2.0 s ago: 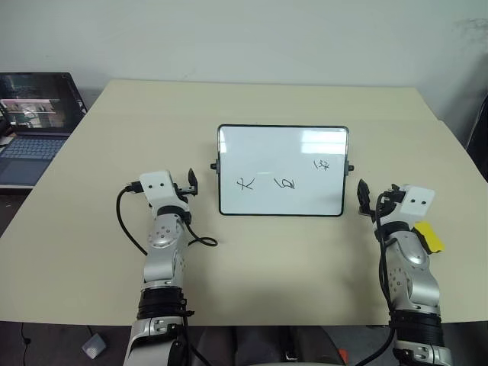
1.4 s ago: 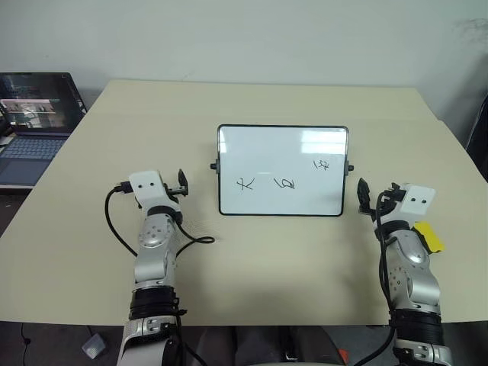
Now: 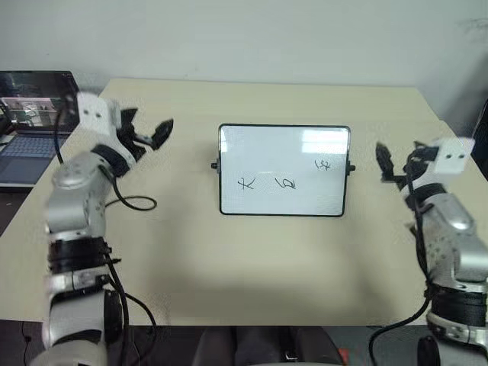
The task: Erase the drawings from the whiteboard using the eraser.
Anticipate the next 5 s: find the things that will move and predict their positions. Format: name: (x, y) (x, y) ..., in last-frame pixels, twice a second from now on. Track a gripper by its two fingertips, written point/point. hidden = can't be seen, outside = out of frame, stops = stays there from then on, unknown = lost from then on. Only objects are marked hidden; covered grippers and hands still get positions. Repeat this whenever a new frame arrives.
yellow and black eraser: (425, 236) (425, 236) (425, 236) (425, 236) (425, 236) (425, 236) (426, 236) (427, 219) (413, 162) (329, 140) (259, 135)
left gripper: (172, 119)/(138, 108) (176, 123)/(148, 105) (183, 146)/(165, 121) (183, 167)/(170, 140) (180, 172)/(168, 145) (181, 173)/(168, 147) (181, 173)/(168, 147) (181, 171)/(167, 145) (181, 170)/(166, 145) (181, 171)/(167, 146) (179, 175)/(164, 150)
right gripper: (378, 142)/(418, 142) (399, 163)/(439, 155) (415, 196)/(455, 178) (421, 224)/(457, 203) (417, 234)/(451, 214) (414, 235)/(445, 218) (416, 237)/(440, 226) (422, 224)/(438, 218) (408, 170)/(425, 161) (326, 150)/(340, 135) (258, 147)/(268, 127)

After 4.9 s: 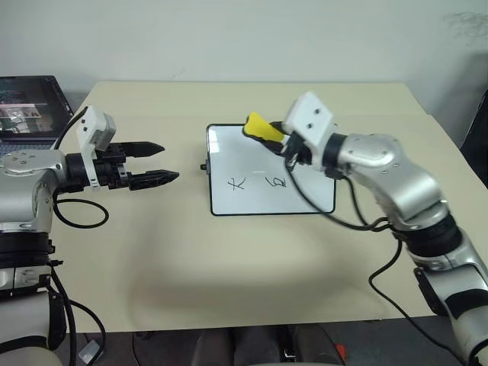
yellow and black eraser: (264, 130) (242, 153) (237, 165) (237, 184) (237, 199) (238, 189) (245, 159) (303, 70) (392, 115) (398, 174) (395, 190)
right gripper: (263, 143)/(274, 123) (240, 163)/(244, 143) (236, 173)/(235, 155) (237, 192)/(235, 175) (237, 207)/(235, 190) (238, 197)/(235, 181) (243, 168)/(245, 151) (298, 84)/(315, 70) (384, 126)/(404, 121) (390, 182)/(408, 178) (388, 197)/(405, 193)

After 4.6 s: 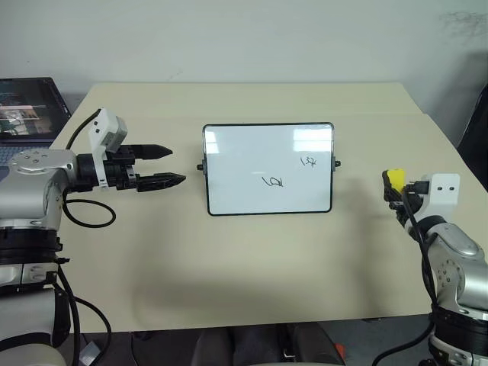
yellow and black eraser: (394, 185) (395, 191) (396, 198) (392, 186) (358, 167) (283, 173) (279, 164) (273, 179) (271, 196) (273, 141) (384, 107)
left gripper: (186, 178)/(173, 153) (182, 175)/(169, 149) (178, 171)/(164, 146) (166, 171)/(151, 146) (164, 174)/(151, 149) (166, 175)/(152, 150) (168, 176)/(153, 152) (170, 175)/(154, 150) (170, 174)/(155, 149) (171, 173)/(155, 148) (174, 173)/(159, 147)
right gripper: (387, 192)/(405, 188) (388, 199)/(406, 194) (389, 205)/(406, 200) (386, 194)/(404, 188) (353, 176)/(368, 167) (281, 181)/(289, 166) (277, 172)/(282, 156) (272, 188)/(275, 171) (270, 204)/(272, 188) (272, 152)/(283, 136) (377, 120)/(397, 112)

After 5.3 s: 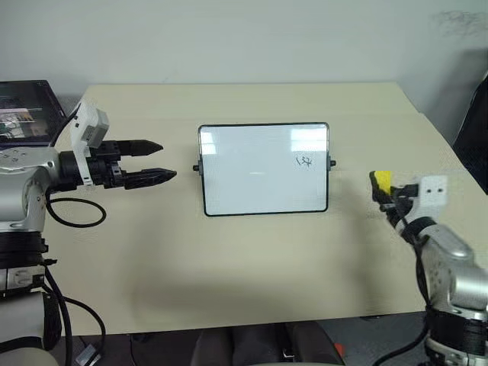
yellow and black eraser: (381, 186) (377, 192) (366, 166) (333, 140) (318, 143) (314, 152) (305, 166) (297, 179) (324, 166) (322, 161) (306, 162)
right gripper: (376, 194)/(393, 188) (370, 199)/(388, 196) (359, 175)/(377, 170) (327, 149)/(344, 141) (313, 152)/(328, 141) (309, 161)/(322, 148) (302, 174)/(313, 161) (294, 188)/(304, 173) (321, 175)/(333, 161) (318, 170)/(330, 156) (302, 171)/(314, 157)

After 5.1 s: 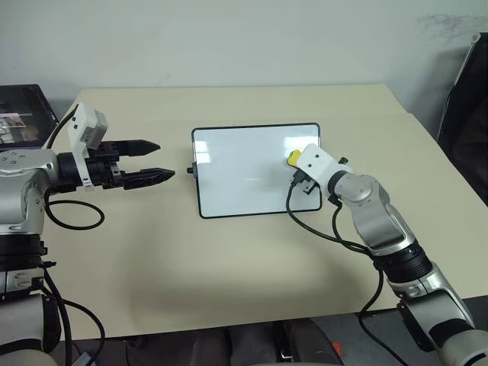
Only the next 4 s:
yellow and black eraser: (303, 162) (378, 106) (418, 130) (419, 174) (420, 217) (420, 226) hidden (422, 228) (422, 228)
left gripper: (175, 172)/(161, 147) (176, 172)/(161, 147) (179, 173)/(165, 148) (180, 174)/(166, 149) (181, 175)/(167, 150) (172, 163)/(153, 141) (126, 110)/(85, 101) (144, 145)/(102, 148) (161, 164)/(122, 172)
right gripper: (299, 171)/(310, 157) (370, 119)/(389, 110) (409, 140)/(429, 133) (411, 181)/(430, 172) (414, 221)/(430, 212) (404, 215)/(434, 198) (374, 154)/(416, 150) (353, 158)/(394, 162) (346, 166)/(382, 172)

